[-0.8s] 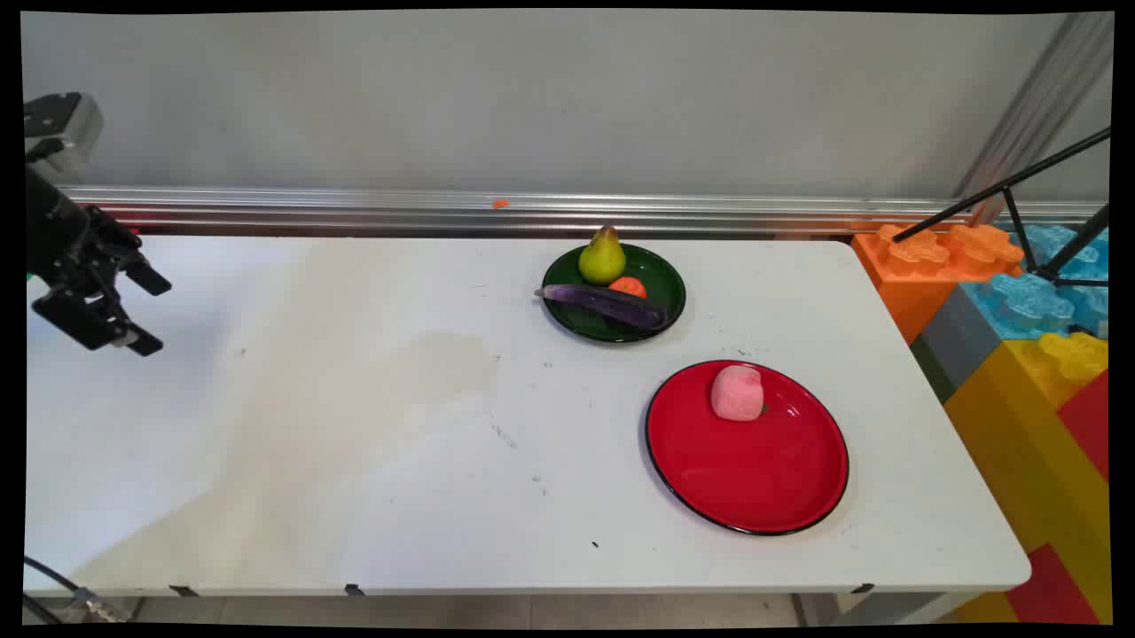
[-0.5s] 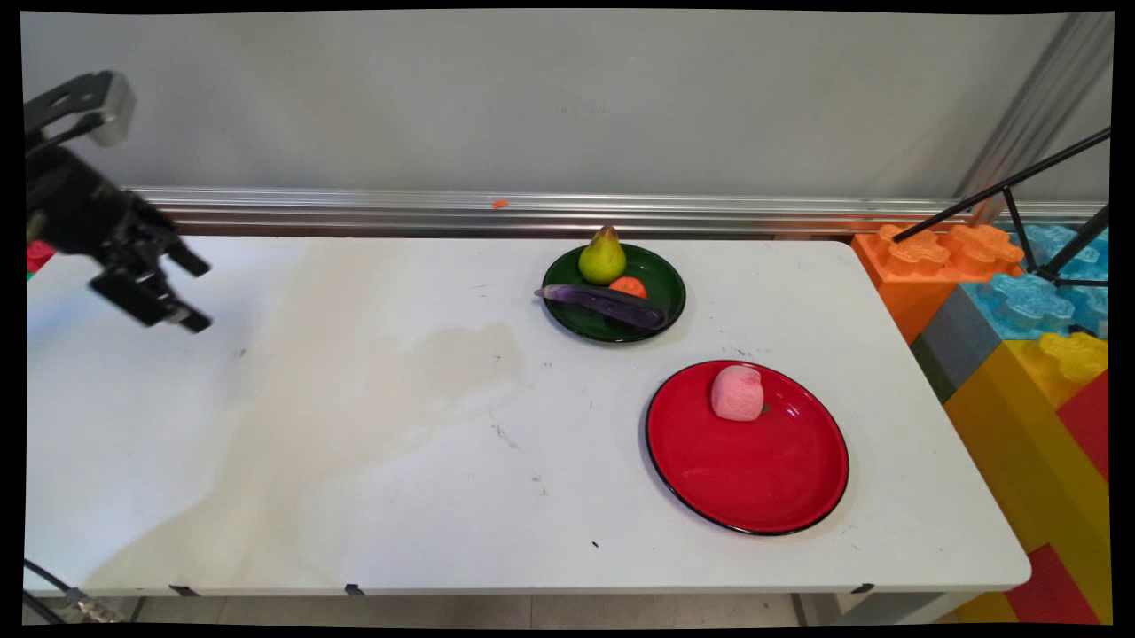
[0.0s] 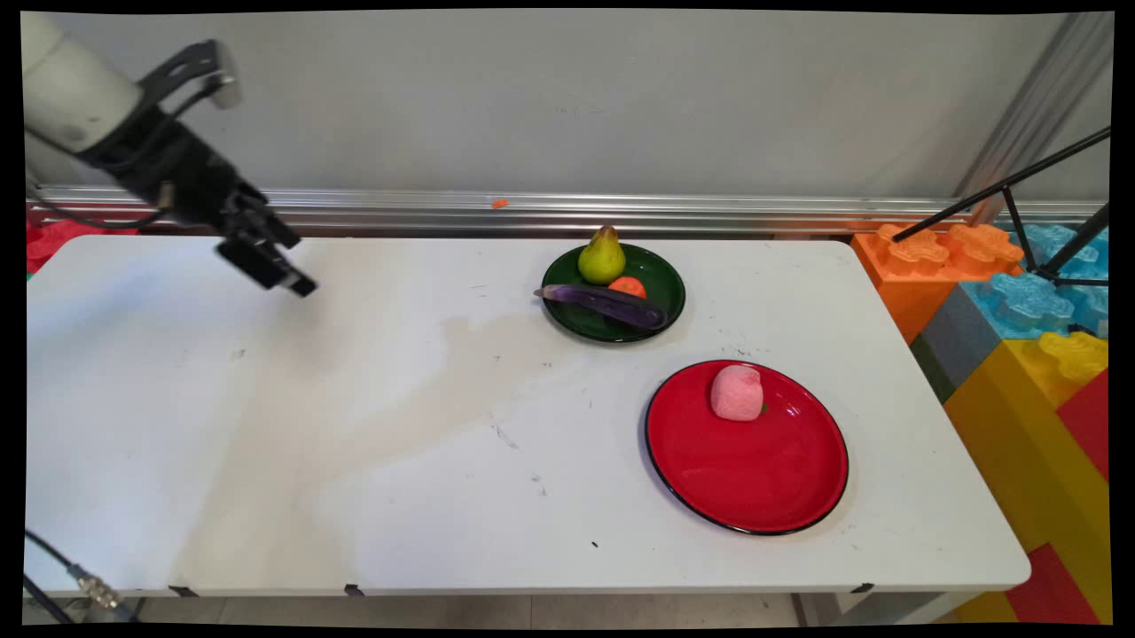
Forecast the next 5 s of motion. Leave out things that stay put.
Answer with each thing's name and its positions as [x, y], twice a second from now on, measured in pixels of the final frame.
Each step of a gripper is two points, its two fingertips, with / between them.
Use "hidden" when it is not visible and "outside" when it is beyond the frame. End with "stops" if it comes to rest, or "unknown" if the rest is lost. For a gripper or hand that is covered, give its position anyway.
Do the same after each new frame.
black robot gripper: [312, 291]/[296, 241] [432, 267]/[408, 228] [513, 257]/[489, 223] [573, 253]/[551, 223] [596, 261]/[576, 234] [619, 269]/[601, 244] [630, 270]/[612, 247] [639, 272]/[621, 251] [651, 284]/[631, 262] [648, 295]/[631, 274] [649, 296]/[634, 280]

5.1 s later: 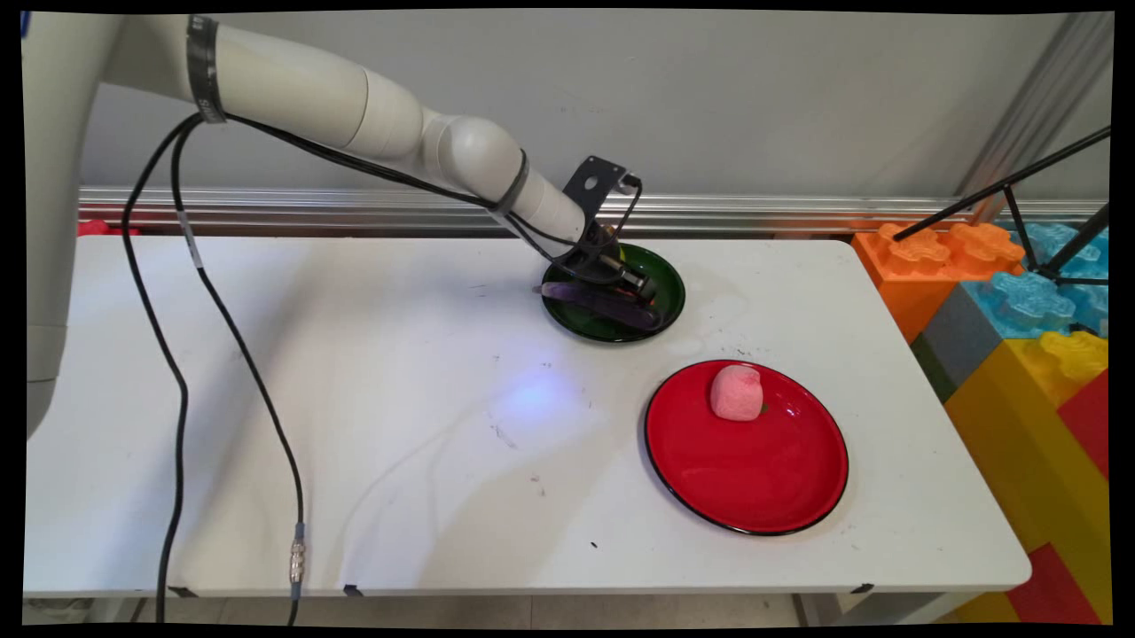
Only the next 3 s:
orange fruit: [626, 294] [649, 264] [653, 251] [649, 269] [627, 317] [602, 356] [594, 381]
black robot gripper: [649, 296]/[635, 280] [669, 256]/[658, 247] [674, 242]/[662, 232] [672, 261]/[659, 248] [648, 314]/[643, 296] [620, 356]/[619, 340] [607, 383]/[612, 369]

